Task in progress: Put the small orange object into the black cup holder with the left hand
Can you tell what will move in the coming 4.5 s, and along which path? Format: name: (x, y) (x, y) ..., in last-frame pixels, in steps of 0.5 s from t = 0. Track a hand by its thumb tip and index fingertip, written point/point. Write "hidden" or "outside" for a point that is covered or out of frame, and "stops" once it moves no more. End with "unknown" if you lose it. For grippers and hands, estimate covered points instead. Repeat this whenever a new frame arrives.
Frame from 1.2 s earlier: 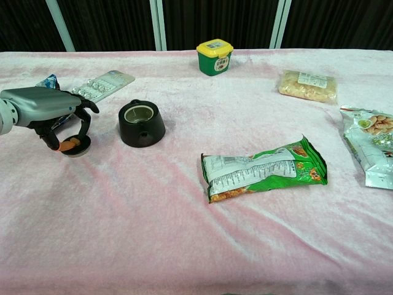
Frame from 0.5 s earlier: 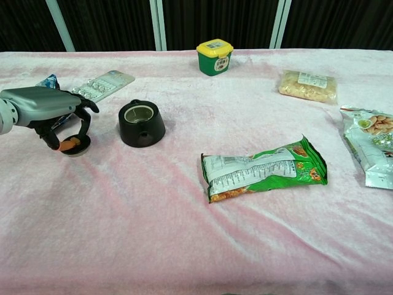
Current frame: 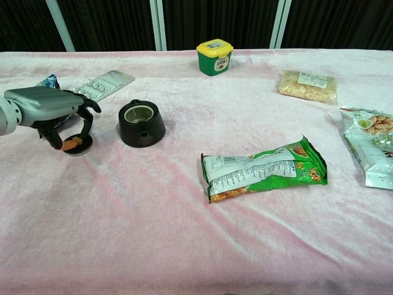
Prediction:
black lid with orange knob: (78, 144) (82, 127) (107, 101) (131, 98) (142, 108) (139, 112) stops
left robot hand: (77, 143)/(82, 138) (81, 125)/(86, 119) (106, 98)/(110, 93) (130, 95)/(134, 90) (142, 106)/(146, 101) (139, 110)/(144, 105) (140, 111)/(145, 106) (138, 105)/(147, 88) (98, 90)/(117, 51) outside

